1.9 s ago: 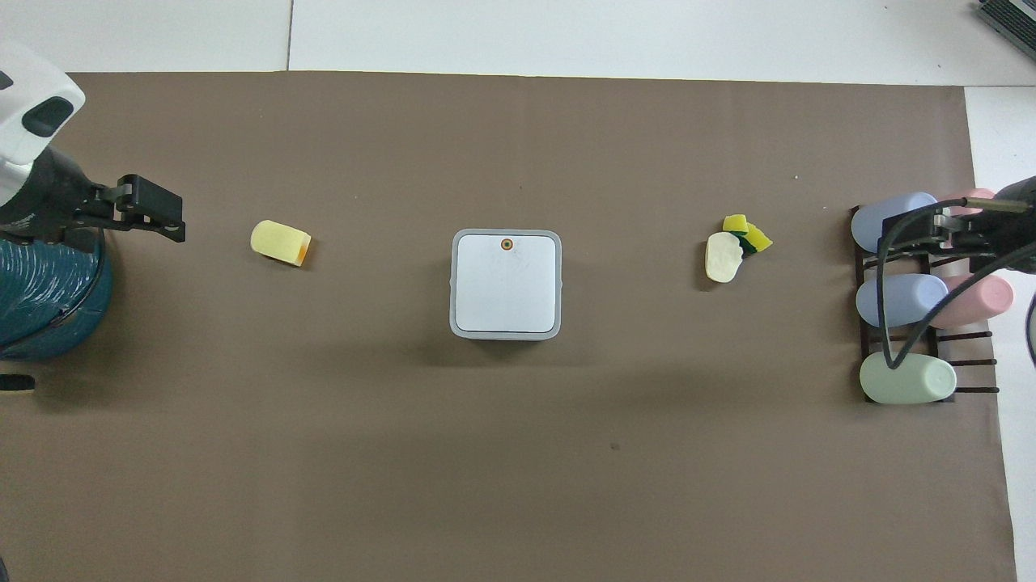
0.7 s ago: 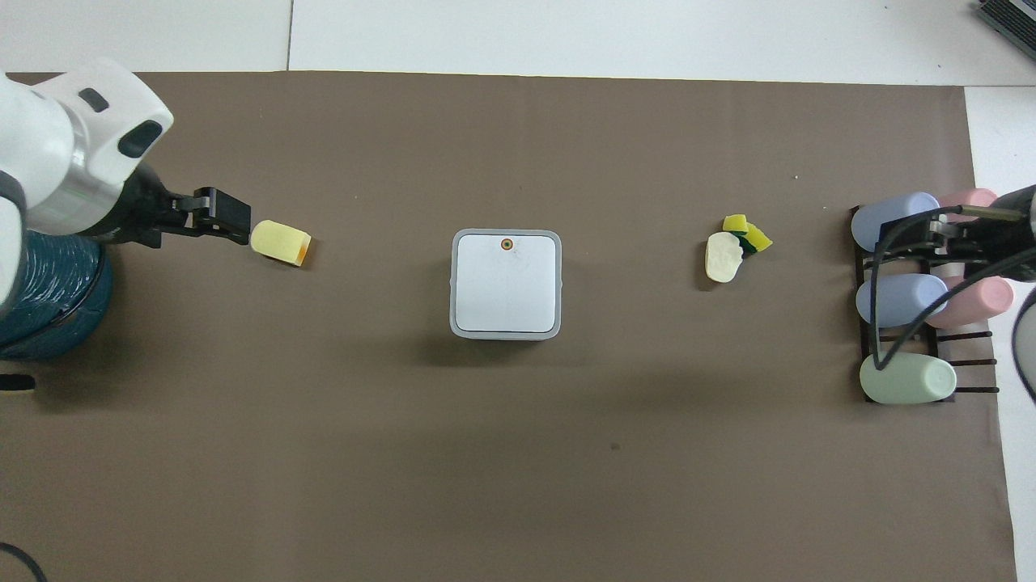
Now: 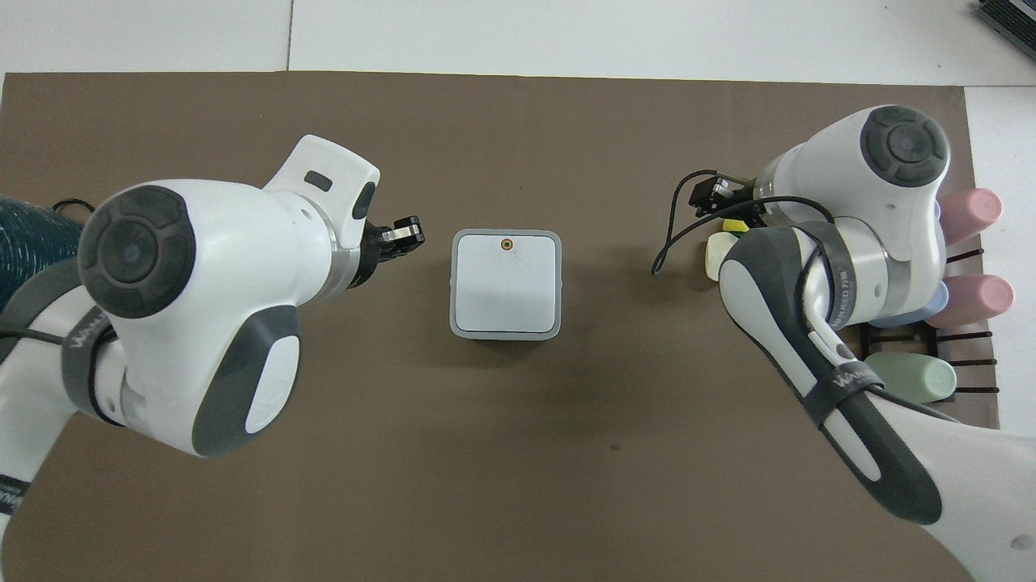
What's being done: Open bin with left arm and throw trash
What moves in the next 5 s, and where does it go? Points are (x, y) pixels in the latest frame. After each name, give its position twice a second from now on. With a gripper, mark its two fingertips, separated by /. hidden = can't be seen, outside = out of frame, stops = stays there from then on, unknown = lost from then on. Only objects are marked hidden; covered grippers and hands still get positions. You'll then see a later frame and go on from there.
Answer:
white bin lid: (505, 283) (505, 283) (505, 283) (505, 283) (505, 318) stops
off-white chunk: (722, 257) (722, 257) (722, 257) (722, 257) (730, 247) (682, 254) (566, 231) (496, 251) (508, 252) (509, 254) (504, 262)
yellow and green sponge: (746, 234) hidden (746, 234) (746, 234) hidden (733, 257) hidden hidden hidden hidden hidden
robot's left gripper: (400, 243)/(390, 247) (466, 228)/(464, 230) (500, 244)/(498, 245) (502, 245)/(499, 246) (393, 219)/(390, 220) (328, 218)/(297, 229) (310, 235)/(253, 248) (301, 238)/(247, 244) (310, 239)/(257, 241) (294, 237)/(273, 237) (283, 220)/(275, 220)
robot's right gripper: (759, 234)/(702, 211) (736, 270)/(683, 250) (748, 272)/(695, 254) (733, 269)/(702, 258) (726, 258)/(718, 254) (686, 254)/(680, 248) (558, 224)/(554, 217) (491, 251)/(488, 244) (508, 269)/(485, 219) (516, 265)/(489, 207) (565, 247)/(529, 191)

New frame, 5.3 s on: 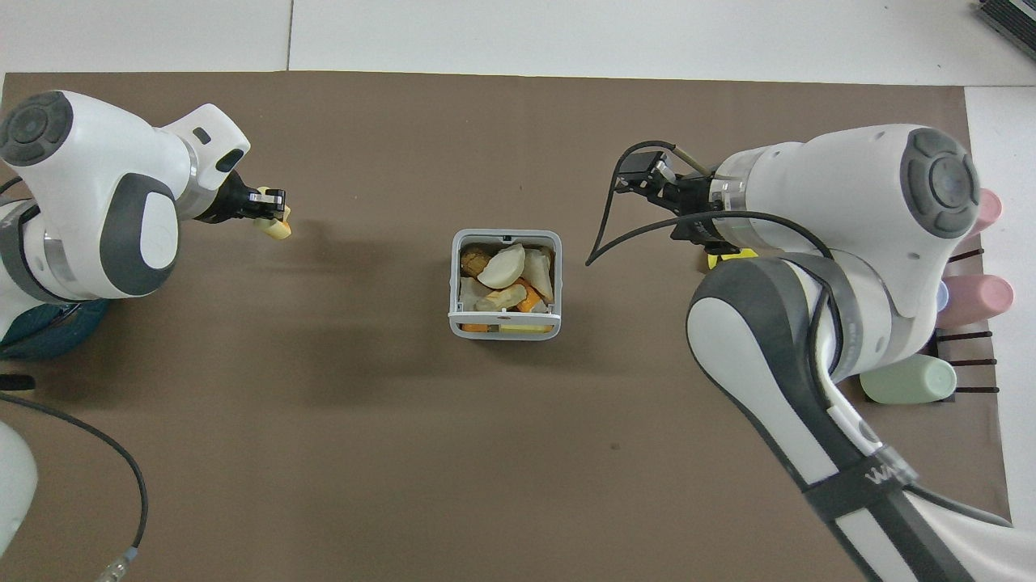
pale yellow and orange chunk: (274, 218) (240, 228) (198, 236) (190, 236) (208, 233) (223, 230) (228, 228) (250, 222) (324, 213) (402, 217) (446, 230)
yellow and green sponge: (733, 257) (732, 256) (728, 250) (734, 244) (759, 225) (707, 218) (586, 226) (497, 259) (486, 266) (481, 259) (481, 260)
robot's left gripper: (277, 212)/(268, 213) (246, 221)/(237, 220) (204, 229)/(193, 228) (188, 225)/(177, 225) (209, 223)/(198, 224) (232, 219)/(221, 220) (232, 217)/(221, 218) (236, 215)/(224, 216) (325, 207)/(315, 210) (411, 207)/(403, 212) (438, 209)/(430, 213)
robot's right gripper: (675, 229)/(624, 187) (785, 225)/(726, 233) (759, 241)/(709, 256) (735, 247)/(725, 250) (758, 221)/(756, 221) (770, 226)/(768, 225) (591, 229)/(589, 228) (500, 261)/(493, 255) (518, 281)/(474, 242) (628, 242)/(576, 199) (770, 224)/(707, 195)

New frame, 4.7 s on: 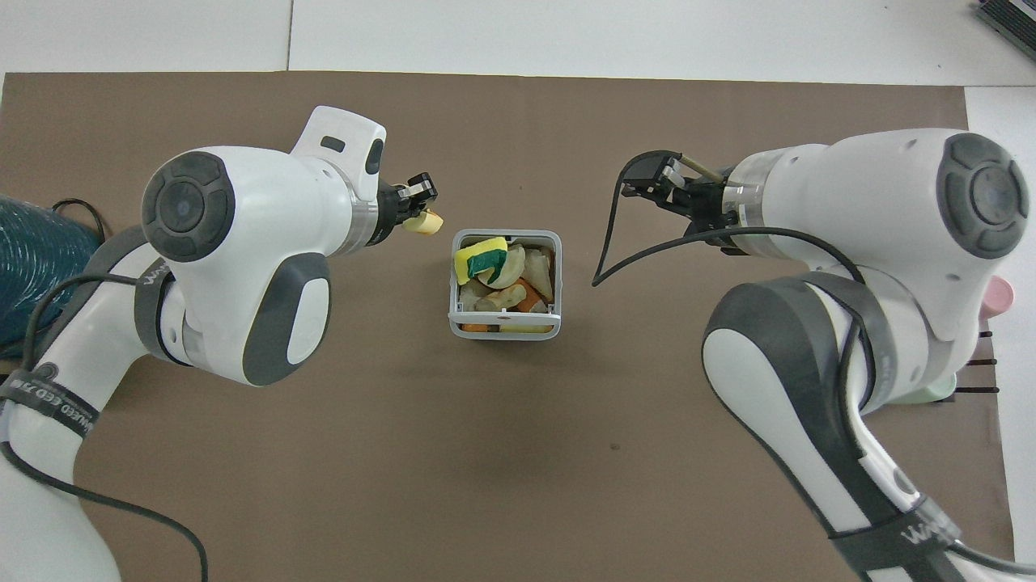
pale yellow and orange chunk: (422, 220) (465, 238) (512, 264) (515, 288) (508, 294) (508, 288) (500, 285) (494, 293) stops
yellow and green sponge: (481, 259) (481, 260) (505, 285) (524, 299) stops
robot's left gripper: (419, 205)/(410, 210) (467, 229)/(459, 233) (498, 253)/(490, 256) (515, 291)/(507, 294) (515, 291)/(484, 301) (510, 269)/(448, 289) (508, 261)/(448, 282) (498, 265)/(437, 287) (377, 237)/(310, 256) (236, 218)/(162, 229) (184, 218)/(101, 230)
robot's right gripper: (686, 229)/(630, 189) (833, 219)/(760, 195) (900, 219)/(819, 200) (923, 235)/(838, 215) (959, 244)/(874, 228) (959, 256)/(873, 242) (974, 260)/(884, 248) stops

